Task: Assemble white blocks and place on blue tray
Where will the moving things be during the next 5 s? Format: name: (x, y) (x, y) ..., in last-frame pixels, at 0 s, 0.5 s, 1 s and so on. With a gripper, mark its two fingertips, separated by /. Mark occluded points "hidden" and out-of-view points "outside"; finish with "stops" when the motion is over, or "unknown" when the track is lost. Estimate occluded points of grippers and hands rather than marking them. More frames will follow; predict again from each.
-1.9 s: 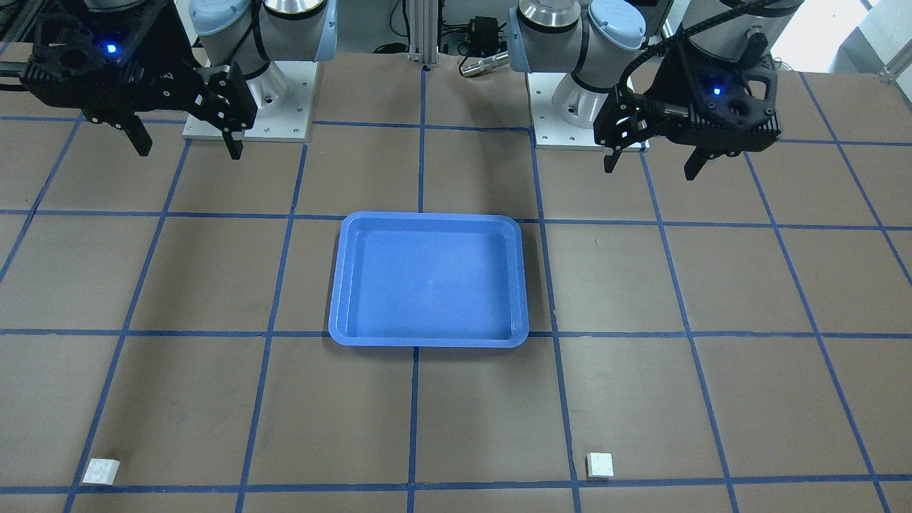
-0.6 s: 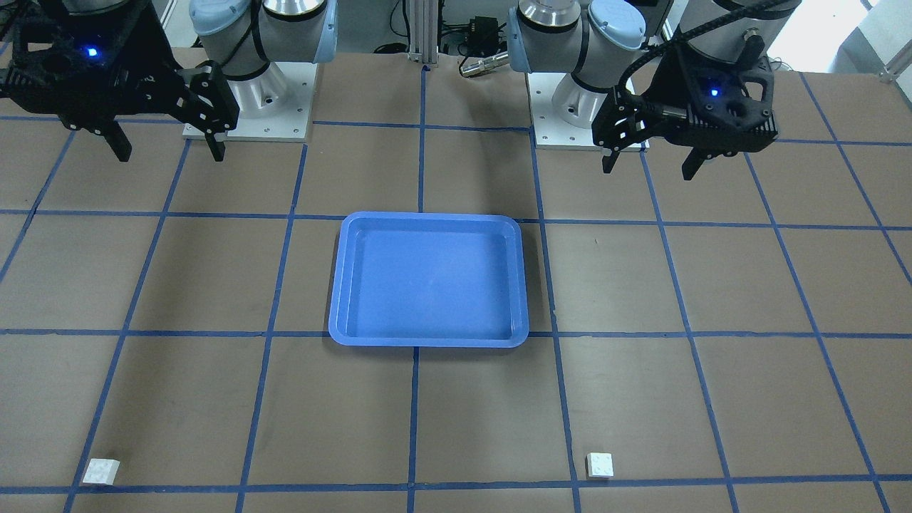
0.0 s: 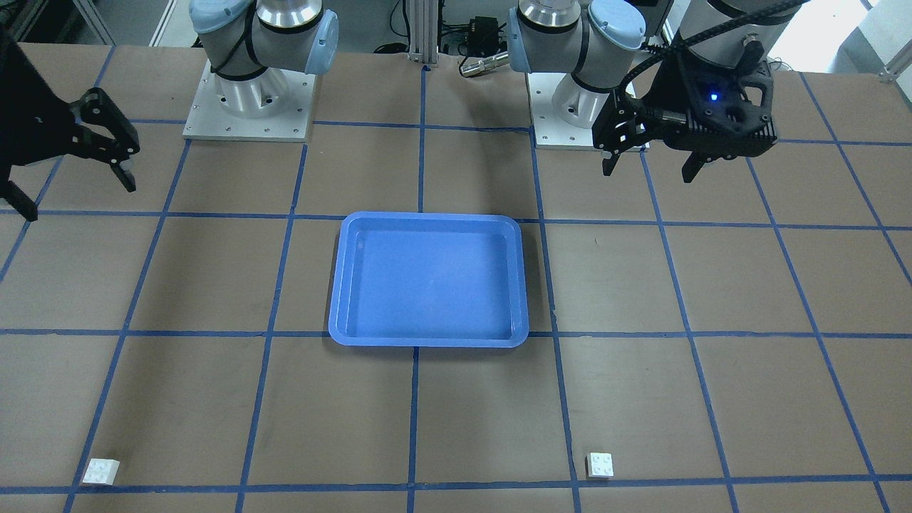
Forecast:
small white block: (101, 472) (101, 472) (101, 472) (101, 472) (101, 472) (101, 472) (101, 472) (101, 472) (105, 469) (112, 465) (136, 446)
small white block: (600, 465) (600, 465) (600, 465) (600, 465) hidden hidden hidden (527, 349) hidden hidden hidden
robot's left gripper: (679, 181)/(607, 175) (671, 294)/(603, 288) (663, 435)/(599, 431) (643, 480)/(584, 474) (625, 478)/(578, 474) (620, 472)/(578, 468) (605, 455)/(583, 453) (566, 394)/(545, 392) (488, 314)/(467, 314) (455, 292)/(435, 292) (441, 281)/(422, 281)
robot's right gripper: (127, 192)/(38, 220) (63, 320)/outside (92, 407)/(45, 474) (112, 434)/(83, 500) (107, 441)/(79, 506) (98, 446)/(63, 509) (102, 447)/(70, 506) (113, 440)/(86, 499) (116, 439)/(93, 495) (111, 456)/(100, 480) (139, 446)/(132, 472)

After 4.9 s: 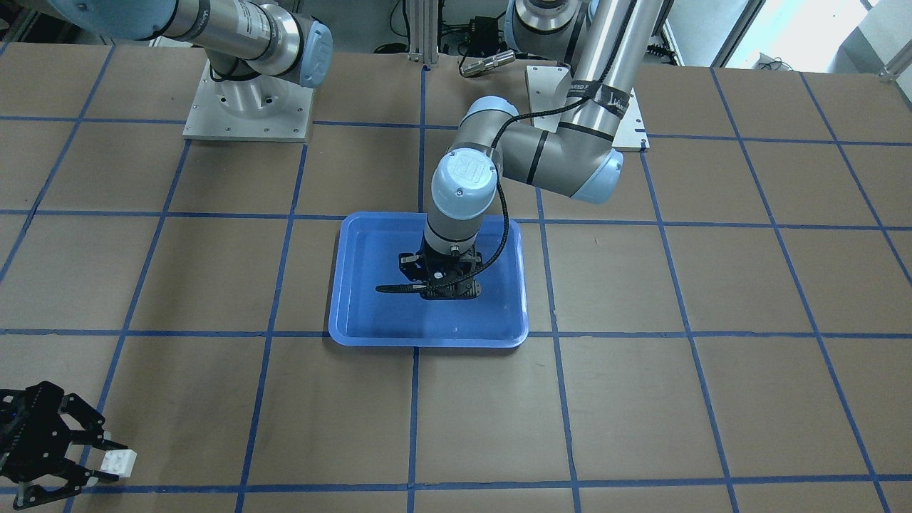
small white block: (118, 462) (205, 387) (291, 312) (335, 281) (361, 270) (386, 259) (399, 266) (405, 270) stops
robot's left gripper: (443, 285)/(425, 285) (440, 269)/(422, 270) (453, 273)/(414, 273) (478, 277)/(434, 278) (475, 271)/(455, 271) (462, 270)/(462, 270) stops
robot's right gripper: (126, 451)/(118, 477) (221, 386)/(220, 410) (306, 297)/(310, 317) (333, 266)/(336, 285) (368, 252)/(369, 270) (388, 248)/(388, 265) (401, 257)/(400, 275) (405, 264)/(404, 281) (412, 262)/(412, 278) (413, 261)/(413, 278) (410, 247)/(408, 288)

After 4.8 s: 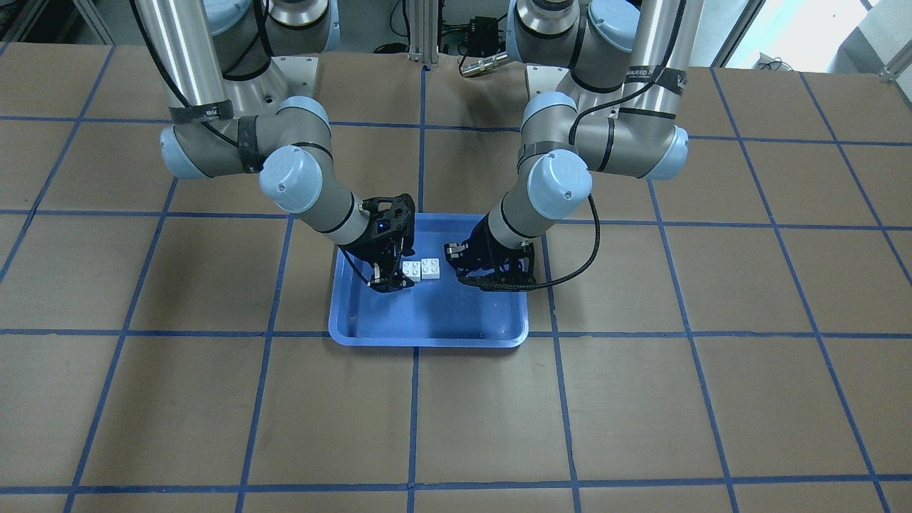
robot's left gripper: (458, 273)/(457, 273) (451, 268)/(450, 268) (441, 263)/(441, 263) (439, 262)/(438, 262) (434, 262)/(434, 262) (433, 264)/(433, 264) (435, 263)/(434, 263) (440, 264)/(439, 264) (438, 266)/(437, 266) stops
robot's right gripper: (412, 255)/(412, 282) (403, 246)/(399, 289) (367, 233)/(352, 277) (350, 193)/(326, 241) (338, 153)/(294, 198) (324, 129)/(259, 161) (317, 132)/(244, 150) (284, 127)/(205, 138) (265, 125)/(185, 128) (240, 130)/(157, 127) (235, 137)/(152, 133)

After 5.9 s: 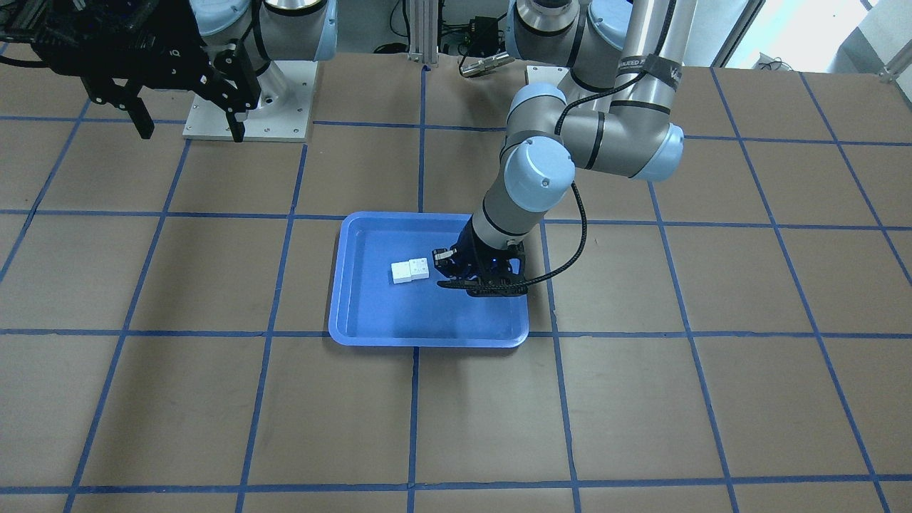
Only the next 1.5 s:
robot's left gripper: (453, 282)/(453, 282) (526, 284)/(524, 284) (627, 246)/(614, 245) (676, 189)/(609, 184)

